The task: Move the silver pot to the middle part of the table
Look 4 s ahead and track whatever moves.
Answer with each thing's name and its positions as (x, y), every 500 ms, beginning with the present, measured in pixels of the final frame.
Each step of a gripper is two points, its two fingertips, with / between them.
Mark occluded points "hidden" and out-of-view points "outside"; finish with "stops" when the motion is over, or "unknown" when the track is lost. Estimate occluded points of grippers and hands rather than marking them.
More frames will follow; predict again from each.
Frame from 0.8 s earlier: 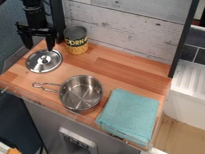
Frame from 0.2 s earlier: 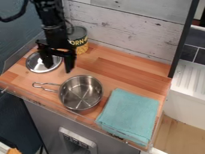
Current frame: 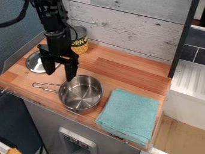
silver pot: (79, 94) (79, 94) (82, 90) (86, 74) (113, 52) (112, 62) (90, 67) stops
black robot gripper: (50, 74)/(69, 81) (58, 82)/(76, 90) (63, 83)/(72, 89) (68, 69)/(72, 72) (96, 48)/(99, 50) (97, 55)/(101, 57) (78, 54)/(84, 57) (74, 52)/(88, 59) (72, 53)/(89, 60)

